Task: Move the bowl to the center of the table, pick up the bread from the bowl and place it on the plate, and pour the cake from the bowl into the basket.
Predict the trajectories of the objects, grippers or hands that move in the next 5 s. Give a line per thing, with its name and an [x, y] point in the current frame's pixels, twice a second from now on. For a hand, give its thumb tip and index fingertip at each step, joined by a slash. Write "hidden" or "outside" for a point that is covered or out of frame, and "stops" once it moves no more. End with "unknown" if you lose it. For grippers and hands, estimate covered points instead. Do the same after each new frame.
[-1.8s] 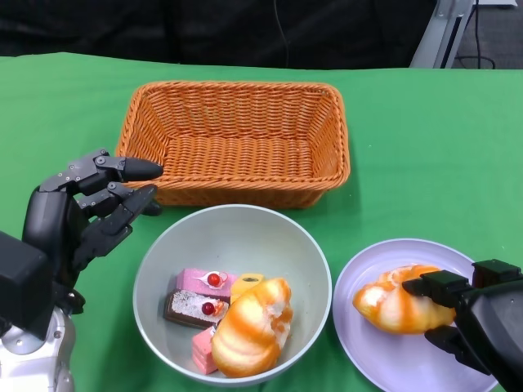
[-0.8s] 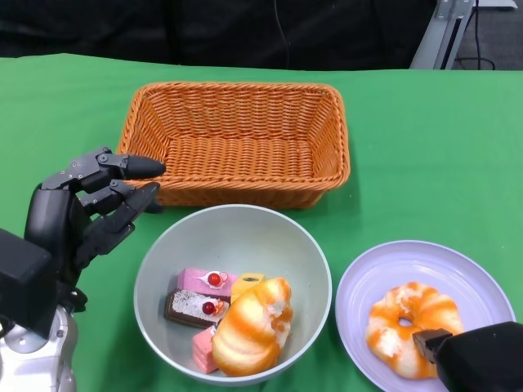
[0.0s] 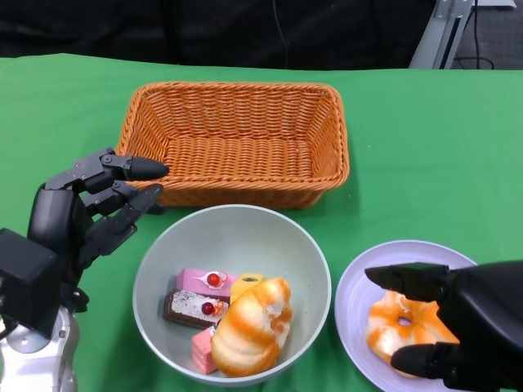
golden twisted bread roll: [252, 327] [252, 327] [252, 327] [252, 327] [250, 328] [245, 330] [242, 330] [238, 329] [233, 328] [236, 327] [246, 324]
left robot hand: [160, 187]/[168, 170] [162, 187]/[169, 170] [169, 186]/[177, 172] [170, 186]/[180, 174] [171, 186]/[183, 176] [173, 185]/[186, 176] [174, 187]/[187, 177] [175, 189]/[188, 179] [176, 189]/[189, 179] [175, 189]/[188, 179] [172, 192]/[185, 181]
right robot hand: [392, 360]/[366, 272] [356, 330]/[319, 239] [298, 318]/[258, 237] [284, 331]/[243, 266] [269, 343]/[228, 286] [252, 354]/[211, 290] [245, 355]/[204, 291] [237, 355]/[197, 292] [227, 350]/[191, 292] [233, 346]/[197, 287] [257, 336]/[226, 276]

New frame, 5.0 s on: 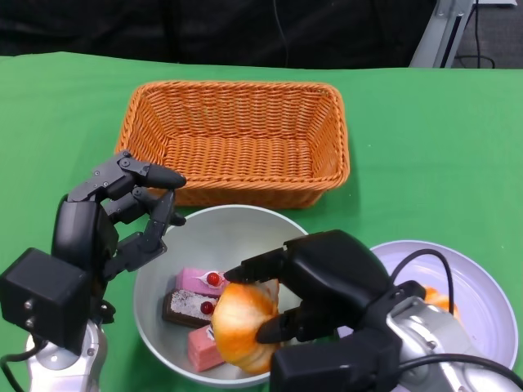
golden twisted bread roll: [246, 324] [253, 287] [277, 247] [323, 244] [264, 322] stops
right robot hand: [257, 336]/[226, 276] [265, 301]/[235, 234] [293, 261]/[270, 190] [340, 259]/[317, 203] [345, 249]/[324, 230] [356, 259]/[340, 248] [351, 278]/[336, 269] [336, 287]/[320, 278] [311, 300]/[287, 280] [281, 322]/[244, 275] [275, 338]/[237, 261]

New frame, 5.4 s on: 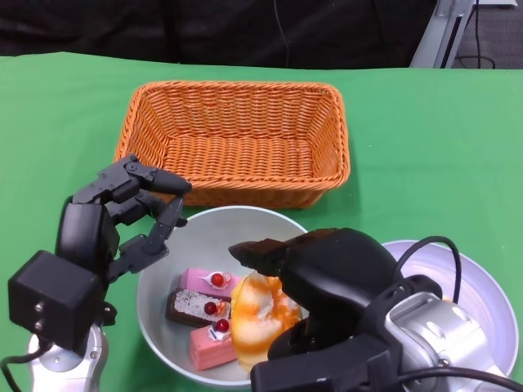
golden twisted bread roll: [266, 320] [266, 320] [261, 320] [255, 319] [251, 319] [249, 319] [256, 310] [264, 289] [261, 264] [265, 253] [267, 249]
yellow layered cake slice: [248, 296] [248, 296] hidden hidden hidden hidden hidden hidden hidden [253, 283] [253, 283]
left robot hand: [180, 198]/[190, 188] [164, 182]/[173, 172] [163, 177]/[172, 168] [167, 177]/[176, 169] [171, 184]/[181, 175] [176, 194]/[187, 186] [175, 197]/[187, 188] [174, 198]/[186, 189] [173, 200]/[185, 191] stops
right robot hand: [270, 351]/[230, 250] [267, 352]/[229, 262] [256, 352]/[222, 266] [248, 351]/[214, 272] [245, 347]/[210, 277] [241, 344]/[209, 280] [244, 336]/[214, 273] [256, 310]/[230, 247] [255, 282]/[228, 221] [261, 271]/[231, 211] [265, 269]/[233, 208]

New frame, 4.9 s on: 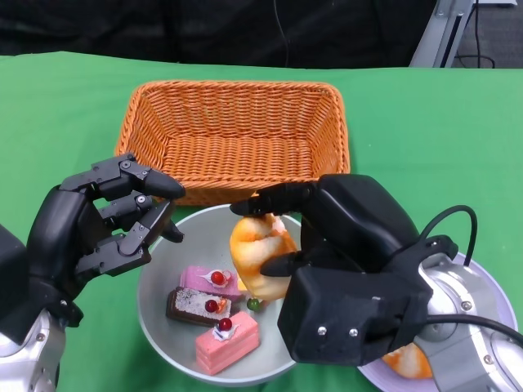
ring-shaped bread: [417, 330] [417, 330] [417, 330] [417, 330] [417, 330] [417, 330] [417, 330] [417, 330] [442, 324] [449, 324] [442, 326]
golden twisted bread roll: [264, 250] [277, 248] [308, 242] [345, 238] [400, 241] [448, 258] [469, 282] [479, 305] [503, 327] [506, 328] [498, 322]
left robot hand: [172, 202]/[184, 193] [172, 202]/[183, 194] [170, 202]/[181, 194] [168, 203]/[179, 194] [163, 203]/[174, 194] [157, 202]/[168, 193] [154, 202]/[163, 194] [151, 203]/[162, 195] [152, 203]/[162, 194] [153, 203]/[163, 195] [156, 204]/[166, 196]
right robot hand: [261, 269]/[230, 207] [275, 269]/[242, 209] [309, 268]/[279, 210] [347, 267]/[321, 212] [408, 273]/[379, 220] [457, 292]/[422, 242] [476, 314]/[439, 267] [491, 336]/[454, 296] [498, 359]/[462, 313] [499, 360]/[462, 313] [490, 357]/[451, 308]

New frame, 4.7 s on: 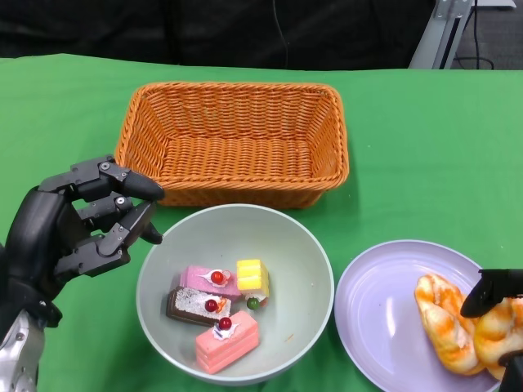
ring-shaped bread: [452, 324] [435, 327] [414, 334] stops
golden twisted bread roll: [507, 328] [492, 318] [469, 310] [450, 311] [431, 311] [427, 310] stops
left robot hand: [154, 203]/[163, 195] [158, 204]/[168, 196] [159, 205]/[169, 197] [159, 205]/[169, 197] [159, 205]/[169, 198] [159, 205]/[169, 198] [156, 210]/[166, 201] [142, 217]/[152, 209] [138, 226]/[151, 209] [130, 291]/[172, 217] [114, 356]/[179, 276]
right robot hand: [499, 360]/[463, 313] [485, 354]/[443, 305] [479, 332]/[436, 284] [473, 330]/[428, 272] [467, 327]/[419, 261] [472, 315]/[430, 238] [442, 261]/[422, 193] [400, 257]/[382, 187] [383, 270]/[368, 226] [399, 259]/[398, 256] [403, 245]/[405, 240]

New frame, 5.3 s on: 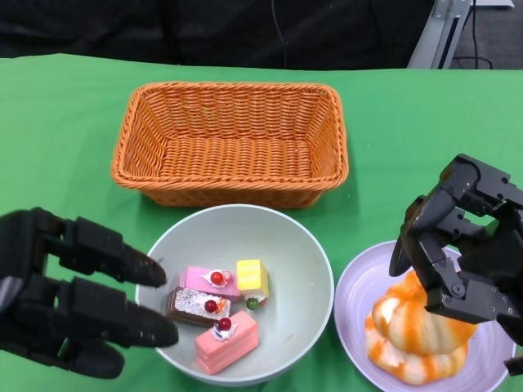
pale gray-green bowl: [235, 295] [235, 295] [235, 295] [235, 295] [235, 295] [225, 291] [215, 287] [205, 283] [220, 283] [235, 283] [250, 283]
salmon-pink cake slice: [227, 342] [227, 342] [227, 342] [227, 342] [227, 342] [223, 336] [218, 329] [214, 323] [229, 323] [245, 323] [260, 323]
chocolate cake slice: [199, 306] [199, 306] [199, 306] [199, 306] [199, 306] [194, 305] [190, 304] [186, 303] [200, 301] [214, 299] [228, 297]
magenta-pink cake slice: [210, 283] [210, 283] [210, 283] [210, 283] [210, 283] [206, 282] [202, 281] [199, 280] [212, 278] [226, 276] [239, 274]
yellow layered cake slice: [253, 283] [253, 283] [253, 283] [253, 283] [253, 283] [247, 278] [240, 274] [234, 269] [250, 271] [265, 272] [281, 274]
left robot hand: [122, 367]/[177, 336] [125, 370]/[179, 344] [128, 373]/[181, 351] [129, 377]/[184, 355] [129, 381]/[186, 357] [130, 382]/[187, 354] [132, 384]/[188, 351] [133, 385]/[189, 349] [154, 378]/[198, 350] [174, 372]/[207, 351] [195, 365]/[217, 353]
right robot hand: [404, 234]/[409, 229] [401, 241]/[403, 236] [397, 247]/[398, 243] [395, 254]/[396, 250] [394, 261]/[395, 257] [391, 267]/[389, 263] [389, 273]/[383, 269] [387, 278]/[377, 275] [383, 281]/[374, 277] [380, 284]/[372, 279] [377, 287]/[369, 281]

